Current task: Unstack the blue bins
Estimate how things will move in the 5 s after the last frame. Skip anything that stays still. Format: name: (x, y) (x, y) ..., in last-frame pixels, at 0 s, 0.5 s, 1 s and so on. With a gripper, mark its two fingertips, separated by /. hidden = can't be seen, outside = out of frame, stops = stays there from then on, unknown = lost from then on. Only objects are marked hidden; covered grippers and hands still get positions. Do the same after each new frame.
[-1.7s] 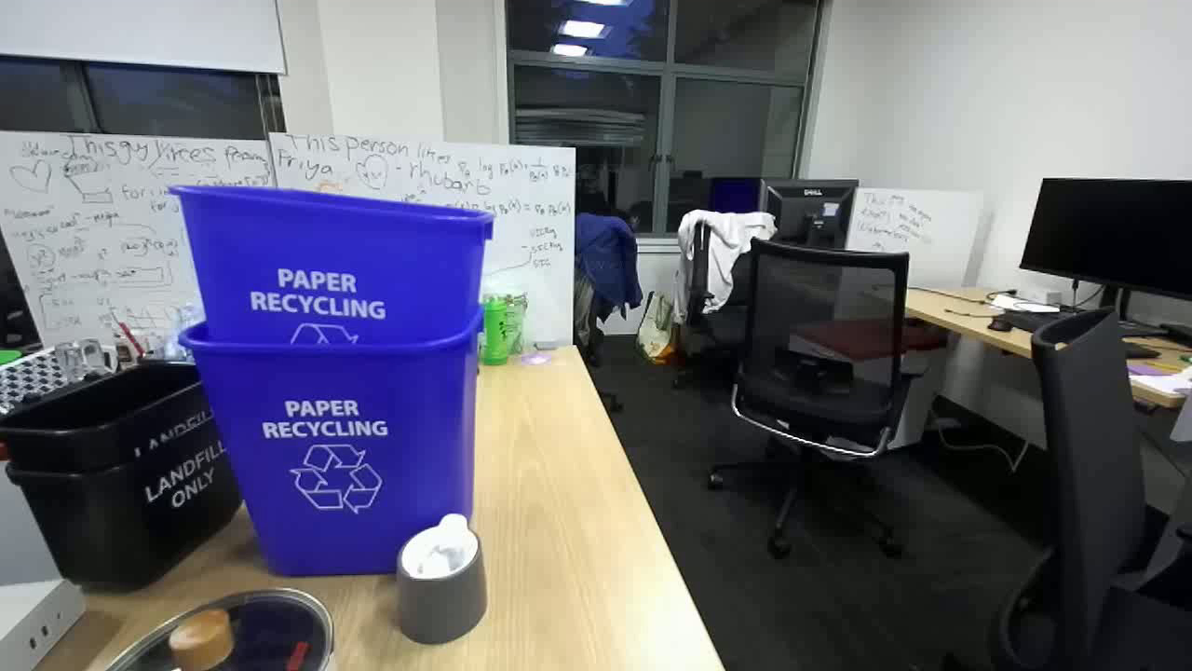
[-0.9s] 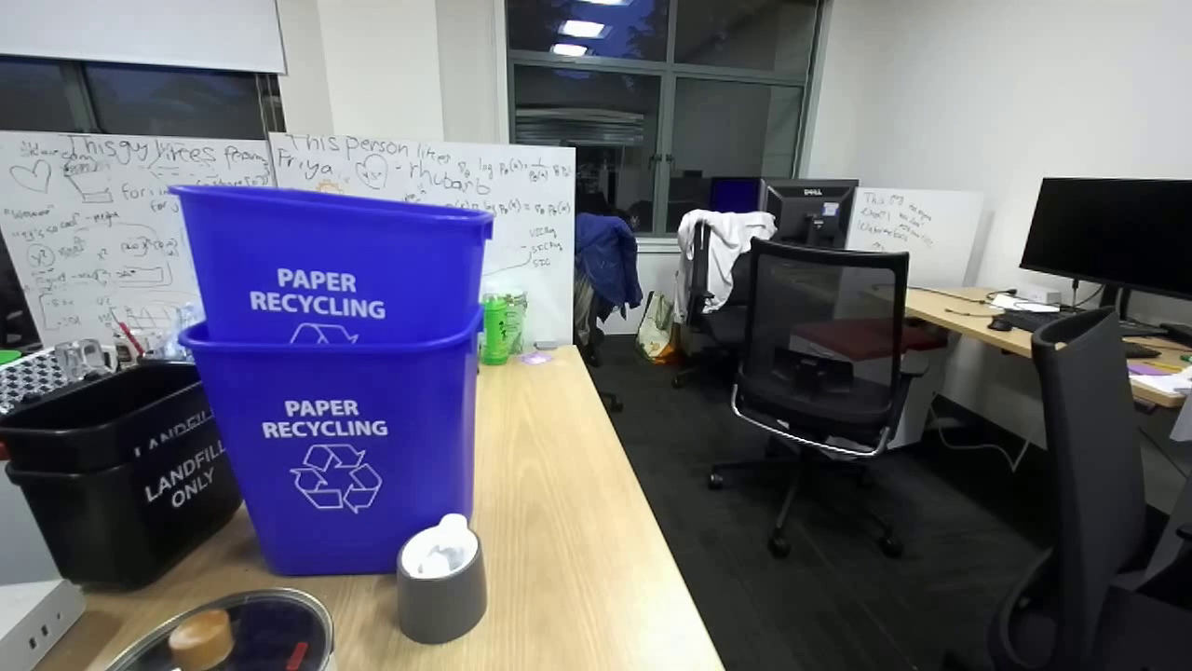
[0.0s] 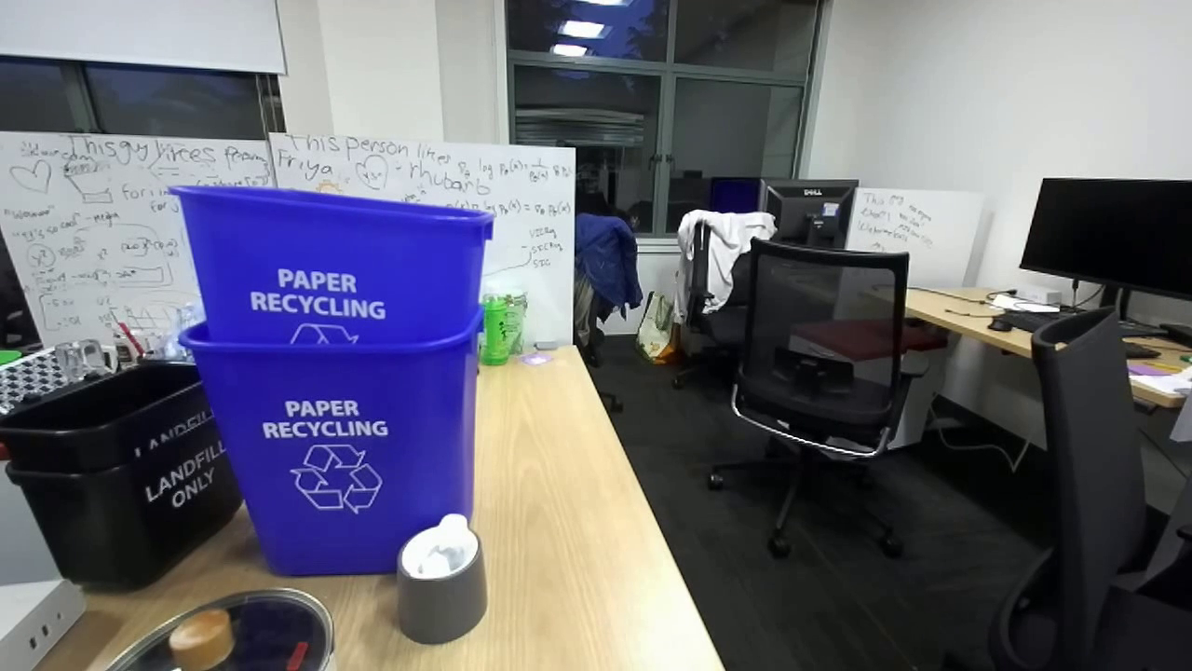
black two-finger gripper: outside (41, 518)/(71, 466) (54, 484)/(84, 433) (171, 386)/(190, 352) (330, 243)/(326, 231) (382, 167)/(370, 166) (372, 214)/(361, 206) (361, 276)/(353, 260) (372, 281)/(365, 268) (377, 274)/(372, 266) (379, 263)/(374, 257)

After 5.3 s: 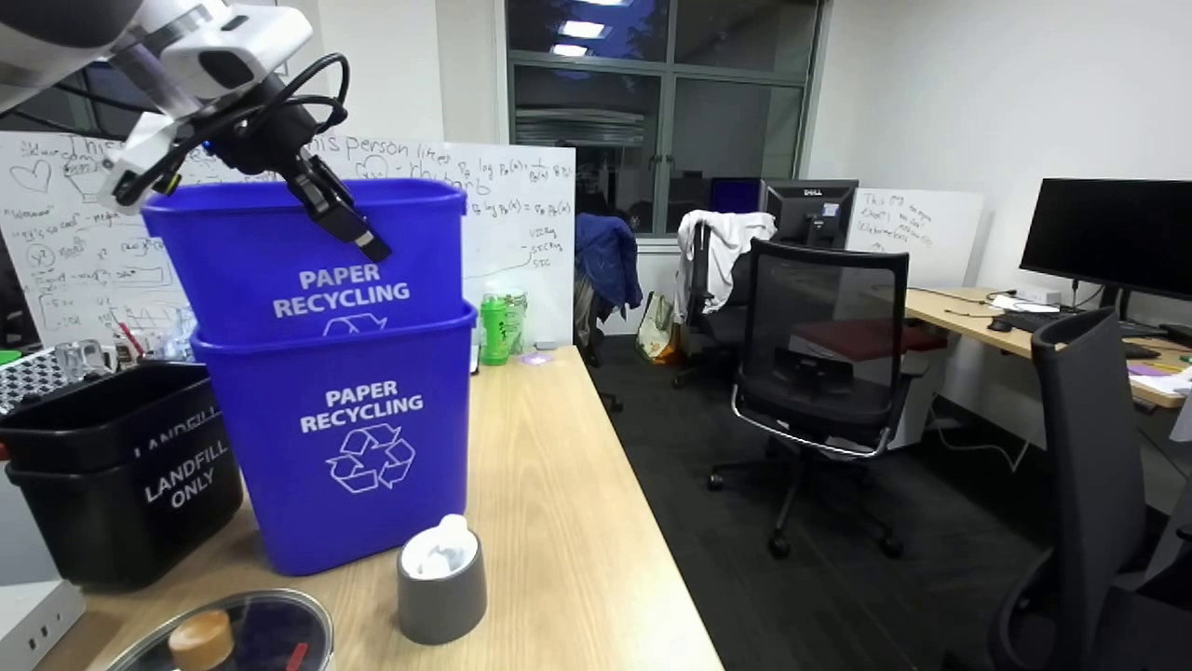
blue recycling bin: (331, 319) (354, 283) (359, 252) (355, 211) (363, 173) (374, 169) (377, 160) (380, 149) (415, 115) (484, 85) (555, 65)
blue recycling bin: (345, 432) (375, 418) (385, 410) (382, 404) (384, 399) stops
black two-finger gripper: (380, 255)/(376, 252) (403, 214)/(399, 210) (412, 180)/(408, 176) (413, 136)/(410, 132) (423, 99)/(419, 95) (432, 96)/(428, 92) (436, 86)/(432, 82) (440, 72)/(436, 68) (468, 37)/(464, 34) outside outside

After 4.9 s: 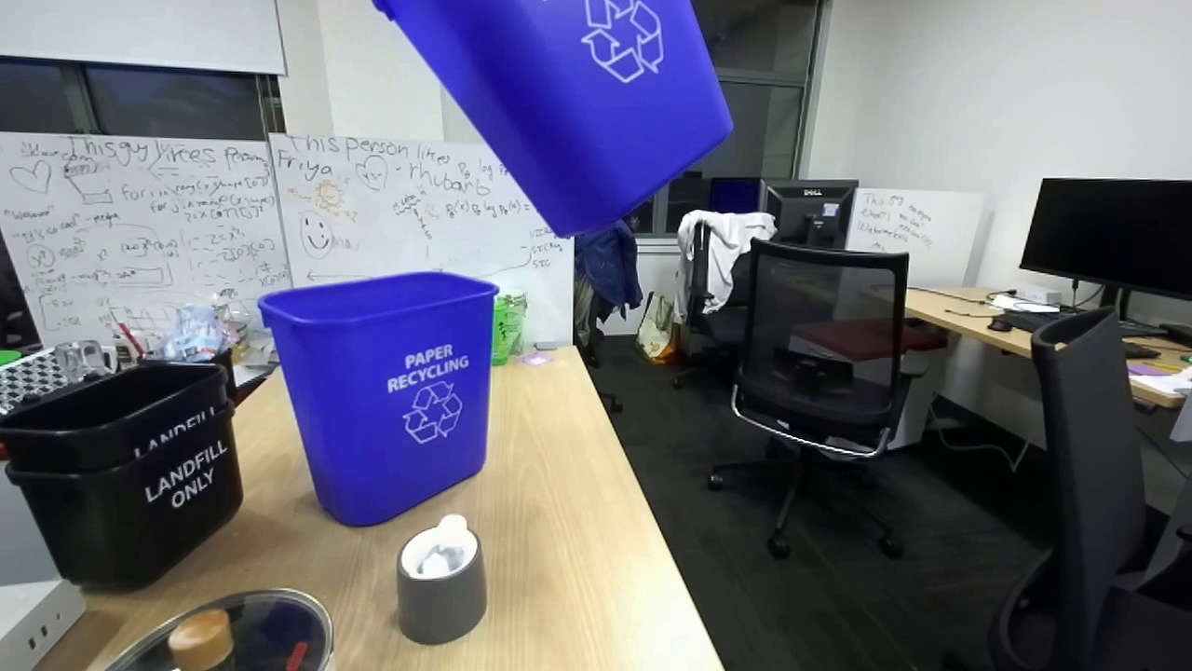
blue recycling bin: (563, 62) (536, 74) (611, 22) (580, 49) (544, 103) (544, 103) (519, 114) (426, 134) (332, 154) (261, 177) (238, 273)

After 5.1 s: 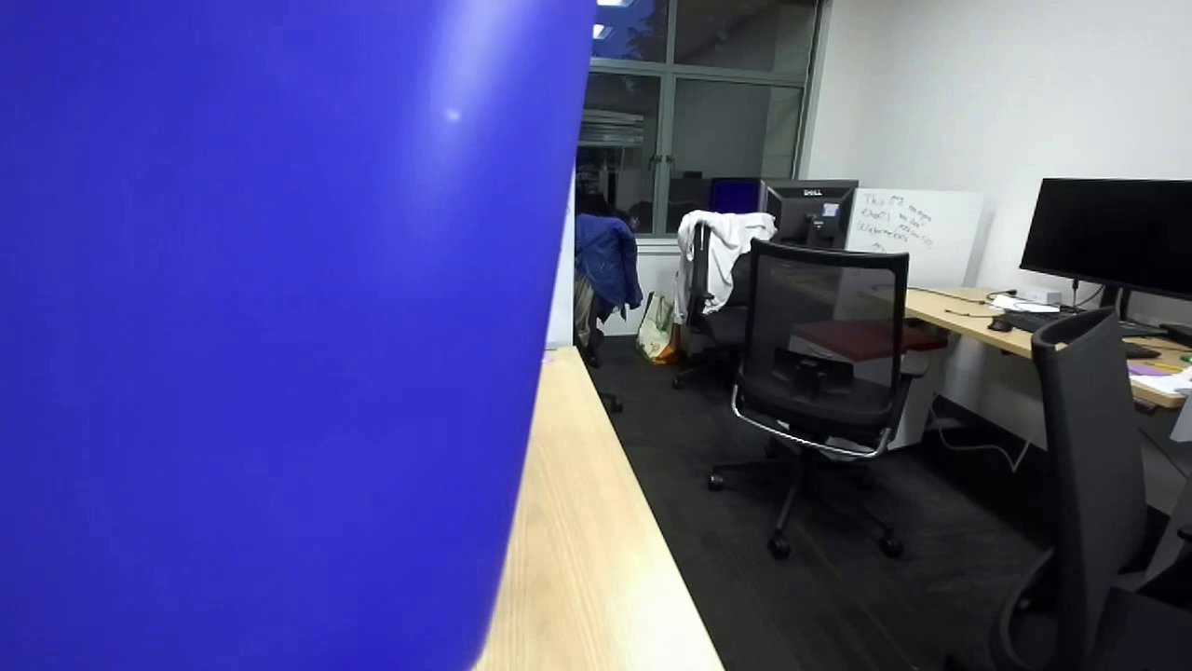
blue recycling bin: (233, 308) (265, 364) (336, 387) (338, 409) (363, 452) (367, 523) (349, 626) (339, 651) (342, 632) stops
black two-finger gripper: (158, 168)/(149, 168) (195, 224)/(186, 224) (257, 248)/(248, 248) (253, 276)/(244, 276) (258, 333)/(249, 330) (251, 410)/(242, 406) (230, 509)/(221, 503) (228, 553)/(219, 545) (237, 544)/(228, 536) (250, 537)/(213, 523) (315, 475)/(192, 470)

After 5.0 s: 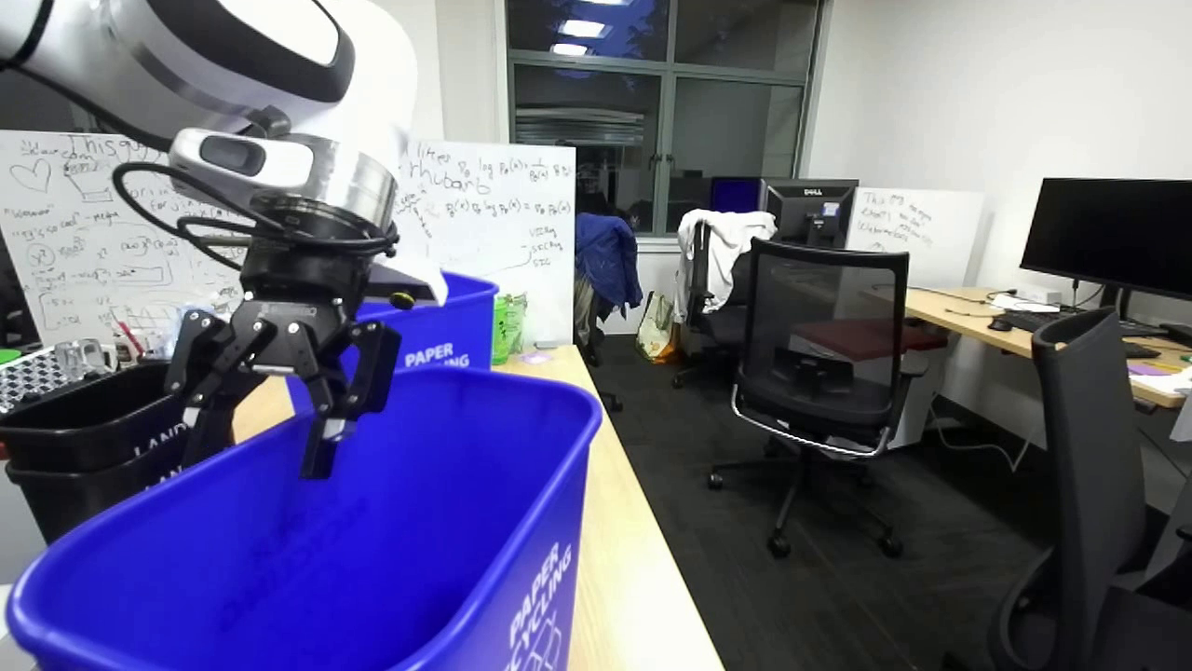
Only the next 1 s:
black two-finger gripper: (315, 475)/(192, 470) (378, 334)/(248, 344) (359, 301)/(232, 301)

